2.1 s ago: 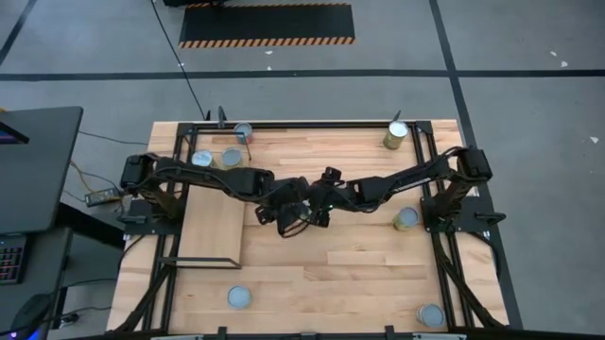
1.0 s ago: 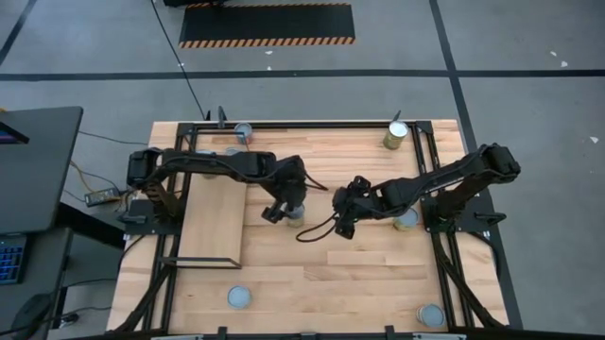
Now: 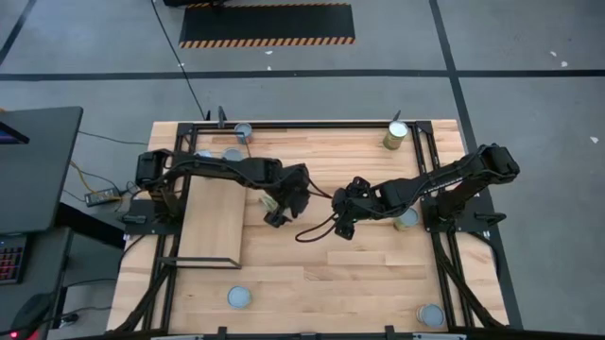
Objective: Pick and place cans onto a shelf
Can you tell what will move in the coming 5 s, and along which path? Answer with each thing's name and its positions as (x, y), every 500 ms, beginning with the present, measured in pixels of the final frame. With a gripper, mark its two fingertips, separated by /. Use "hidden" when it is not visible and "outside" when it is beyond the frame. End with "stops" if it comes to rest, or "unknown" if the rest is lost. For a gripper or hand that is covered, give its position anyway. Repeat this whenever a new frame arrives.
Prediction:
green-labelled can: (273, 203) hidden hidden hidden hidden hidden hidden (326, 159) (338, 157) (341, 155) (340, 153)
robot's left gripper: (305, 199)/(292, 220) (277, 177)/(280, 201) (255, 185)/(266, 206) (258, 185)/(266, 206) (256, 187)/(264, 208) (268, 199)/(276, 216) (291, 182)/(296, 200) (314, 149)/(321, 170) (328, 146)/(333, 168) stops
robot's right gripper: (333, 218)/(341, 198) (334, 215)/(341, 194) (335, 193)/(343, 172) (339, 189)/(347, 168) (339, 190)/(347, 169) (339, 189)/(347, 169) (336, 186)/(342, 164) (344, 163)/(354, 142) (341, 165)/(347, 143) (339, 162)/(344, 146) (338, 155)/(343, 143)

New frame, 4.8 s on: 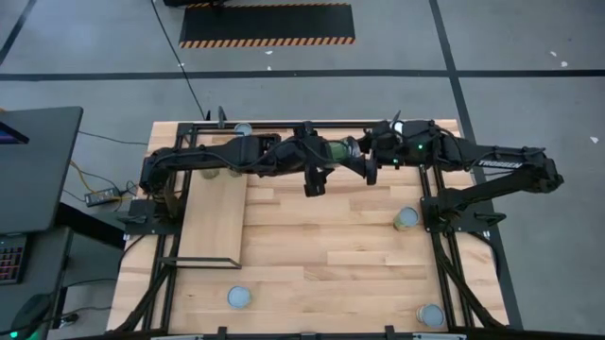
green-labelled can: (340, 152) (338, 153) (348, 143) (357, 129) (356, 123) (347, 123) (315, 135) (247, 161) (211, 187) (204, 189) (201, 192)
robot's left gripper: (327, 146)/(332, 170) (329, 147)/(332, 171) (319, 143)/(324, 173) (338, 114)/(344, 145) (344, 109)/(348, 145) (345, 111)/(348, 139) (306, 122)/(310, 146) (242, 153)/(256, 167) (203, 183)/(219, 193) (196, 184)/(212, 192) (195, 185)/(213, 194)
robot's right gripper: (338, 156)/(343, 143) (338, 156)/(343, 144) (348, 148)/(351, 138) (370, 128)/(363, 119) (366, 122)/(356, 117) (361, 120)/(351, 115) (355, 125)/(349, 116) (347, 135)/(347, 125) (346, 141)/(346, 131) stops

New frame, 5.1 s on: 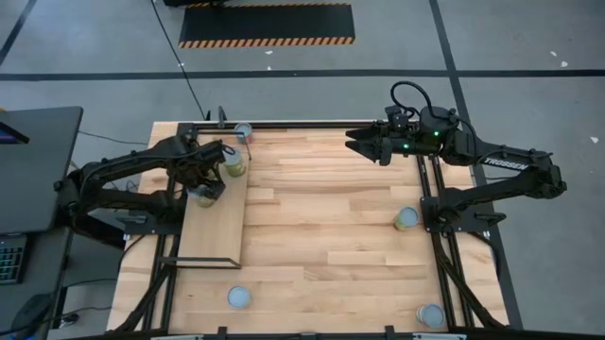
green-labelled can: hidden hidden hidden hidden hidden hidden (395, 135) (395, 135) (394, 135) (393, 134) (375, 140)
robot's left gripper: (194, 185)/(212, 195) (188, 180)/(208, 190) (196, 187)/(215, 193) (200, 211)/(211, 214) (199, 200)/(209, 202) (212, 200)/(221, 201) (256, 149)/(263, 151) (264, 140)/(276, 145) (261, 146)/(274, 152) (262, 147)/(273, 156) (253, 143)/(263, 154)
robot's right gripper: (345, 143)/(346, 134) (346, 145)/(345, 135) (345, 148)/(346, 138) (345, 151)/(346, 141) (345, 152)/(346, 142) (345, 156)/(346, 144) (369, 127)/(387, 118) (387, 128)/(409, 126) (387, 127)/(409, 128) (386, 133)/(407, 135) (372, 135)/(388, 132)

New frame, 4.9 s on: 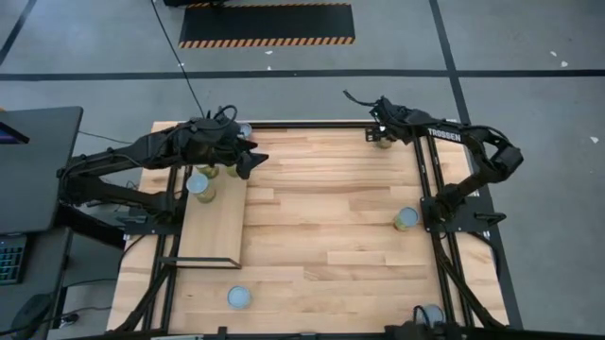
green-labelled can: (386, 135) (333, 161) (292, 185) (275, 198) (278, 202) stops
robot's left gripper: (258, 144)/(268, 155) (248, 144)/(256, 158) (228, 144)/(231, 160) (217, 146)/(218, 162) (217, 150)/(218, 168) (235, 154)/(240, 171) (252, 169)/(260, 186) (265, 186)/(276, 200) (273, 188)/(285, 204) (276, 191)/(283, 201) (267, 185)/(281, 203)
robot's right gripper: (379, 133)/(395, 132) (328, 164)/(341, 153) (279, 196)/(286, 179) (272, 204)/(278, 186) (272, 208)/(279, 187) (294, 176)/(304, 153) (321, 157)/(332, 132) (344, 148)/(351, 122) (365, 149)/(373, 123) (369, 158)/(377, 134) (361, 169)/(369, 147)

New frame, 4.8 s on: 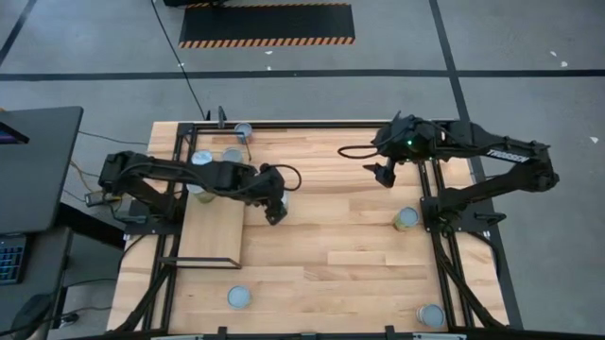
green-labelled can: (278, 202) (278, 202) (278, 202) (278, 202) (278, 202) (278, 202) (278, 202) (278, 202) (273, 201) (251, 195) (233, 192)
robot's left gripper: (272, 191)/(282, 204) (270, 187)/(282, 207) (274, 188)/(284, 208) (279, 192)/(288, 212) (273, 183)/(284, 204) (273, 183)/(285, 202) (274, 185)/(288, 203) (275, 187)/(288, 205) (277, 192)/(285, 207) (245, 183)/(246, 202) (232, 186)/(227, 205)
robot's right gripper: (363, 167)/(371, 144) (360, 168)/(367, 146) (358, 167)/(366, 145) (357, 168)/(365, 146) (356, 168)/(364, 147) (355, 169)/(363, 148) (355, 169)/(363, 148) (355, 169)/(363, 148) (355, 169)/(363, 148) (353, 169)/(361, 147) (338, 177)/(347, 157)

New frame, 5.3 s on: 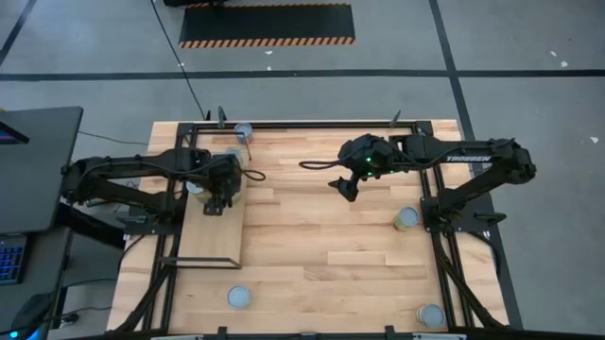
robot's left gripper: (231, 182)/(229, 200) (231, 179)/(228, 198) (232, 176)/(230, 197) (230, 176)/(227, 197) (230, 176)/(227, 197) (230, 176)/(227, 198) (230, 176)/(226, 198) (230, 178)/(227, 197) (230, 175)/(226, 198) (231, 167)/(228, 191) (259, 163)/(263, 188)
robot's right gripper: (329, 184)/(338, 164) (323, 191)/(331, 173) (322, 192)/(330, 174) (322, 192)/(330, 175) (322, 192)/(330, 175) (322, 192)/(330, 175) (322, 193)/(330, 174) (322, 193)/(330, 174) (323, 193)/(330, 174) (323, 194)/(330, 175) (362, 197)/(369, 177)

